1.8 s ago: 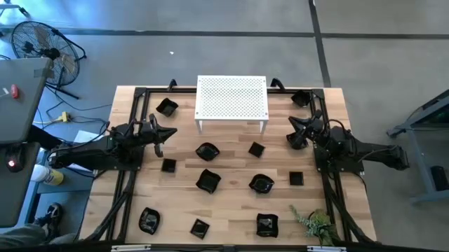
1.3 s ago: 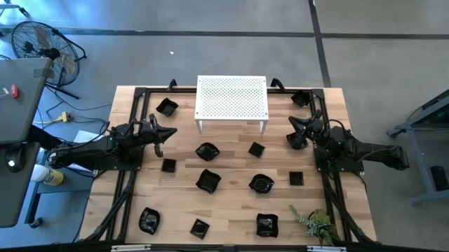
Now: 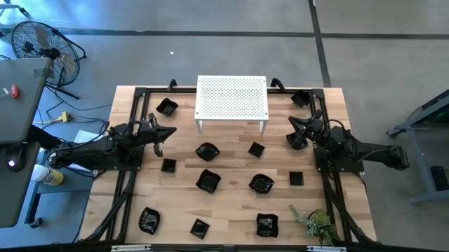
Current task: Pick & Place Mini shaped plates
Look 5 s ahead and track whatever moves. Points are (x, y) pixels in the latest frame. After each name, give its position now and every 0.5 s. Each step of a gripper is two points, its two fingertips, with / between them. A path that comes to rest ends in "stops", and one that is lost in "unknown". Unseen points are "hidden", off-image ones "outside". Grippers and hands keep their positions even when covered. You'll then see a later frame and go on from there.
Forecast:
black square mini plate: (257, 149) (257, 149) (257, 149) (257, 149) (256, 149) (255, 149) (254, 147) (253, 147) (253, 137) (253, 111) (254, 95)
robot's left gripper: (177, 130)/(177, 130) (177, 131)/(177, 131) (175, 121)/(175, 121) (178, 124)/(178, 124) stops
robot's right gripper: (288, 118)/(289, 118) (295, 114)/(295, 114) (279, 124)/(279, 124) (267, 148)/(269, 148) (261, 155)/(265, 155) (258, 152)/(261, 153) (259, 149)/(263, 150) (256, 150)/(259, 151) (256, 149)/(256, 149) (260, 110)/(260, 110) (258, 97)/(258, 97)

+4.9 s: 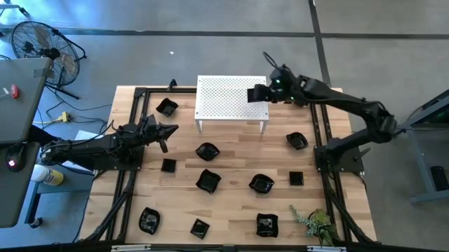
black leaf-shaped mini plate: (208, 151) (208, 151) (208, 151) (208, 151) (208, 151) (208, 151) (209, 150) (216, 144) (222, 138) (224, 99) (213, 92)
robot's left gripper: (178, 126)/(178, 126) (179, 126)/(179, 127) (175, 137)/(175, 137) (188, 144)/(190, 146) (195, 144)/(198, 147) (198, 145)/(200, 148) (198, 149)/(200, 151) (203, 153)/(203, 153) (213, 141)/(213, 141) (215, 106)/(215, 106) (207, 100)/(208, 100)
robot's right gripper: (260, 96)/(260, 96) (256, 95)/(257, 95) (267, 99)/(267, 99) (268, 113)/(268, 113) (269, 109)/(269, 109) (269, 108)/(269, 107) (269, 107)/(269, 107) (269, 106)/(269, 106) (268, 109)/(268, 108) stops

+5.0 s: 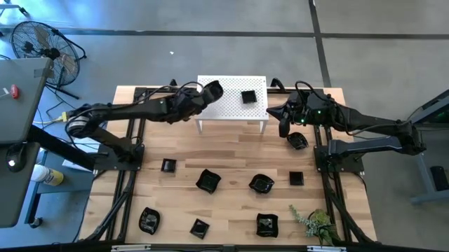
black leaf-shaped mini plate: (213, 92) (210, 94) (209, 94) (220, 88) (227, 85) (229, 96) stops
robot's left gripper: (207, 100)/(208, 100) (207, 102)/(207, 102) (206, 102)/(206, 102) (218, 98)/(218, 97) (224, 95)/(224, 95) (227, 103)/(227, 103) (226, 104)/(226, 103) (225, 106)/(227, 103) (224, 106)/(228, 103) (207, 99)/(211, 99) (185, 89)/(185, 89)
robot's right gripper: (266, 110)/(266, 110) (266, 110)/(266, 110) (266, 110)/(266, 110) (266, 109)/(266, 109) (266, 108)/(266, 108) (266, 108)/(266, 108) (266, 108)/(266, 108) (266, 108)/(266, 108) (266, 108)/(266, 108) (266, 107)/(267, 107) (271, 98)/(271, 98)

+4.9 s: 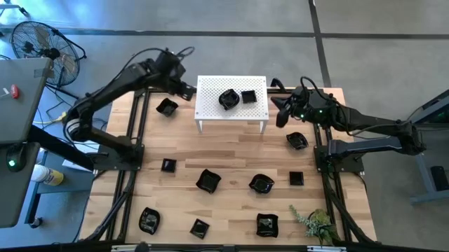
robot's left gripper: (188, 90)/(188, 90) (173, 93)/(173, 93) (174, 96)/(174, 96) (167, 95)/(169, 96) (168, 100)/(173, 101) (168, 98)/(173, 100) (167, 98)/(171, 99) (166, 99)/(166, 100) (166, 101)/(171, 103) (163, 99)/(168, 102) (163, 100)/(167, 103)

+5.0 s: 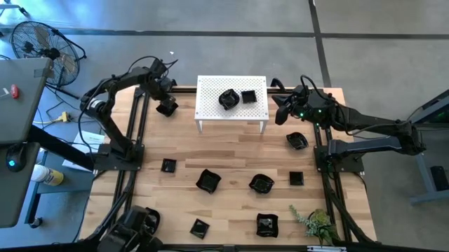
black wavy-edged mini plate: (167, 107) (168, 109) (169, 95) (183, 75) (202, 79) (207, 82) (209, 82) stops
robot's left gripper: (163, 100)/(167, 103) (165, 103)/(165, 103) (167, 88)/(167, 88) (178, 65)/(178, 65) (201, 75)/(201, 75) (203, 76)/(203, 76) (204, 76)/(204, 77) (203, 75)/(205, 76) (199, 81)/(199, 81) (194, 82)/(194, 82) (198, 93)/(198, 93)

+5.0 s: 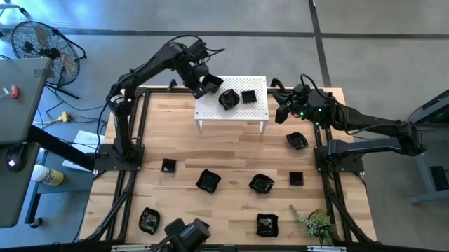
robot's left gripper: (198, 93)/(198, 93) (198, 88)/(198, 88) (189, 80)/(189, 80) (188, 72)/(188, 72) (204, 73)/(204, 73) (214, 70)/(214, 70) (223, 81)/(223, 81) (222, 96)/(222, 96) (225, 99)/(225, 99) (226, 99)/(226, 99) (229, 101)/(229, 101)

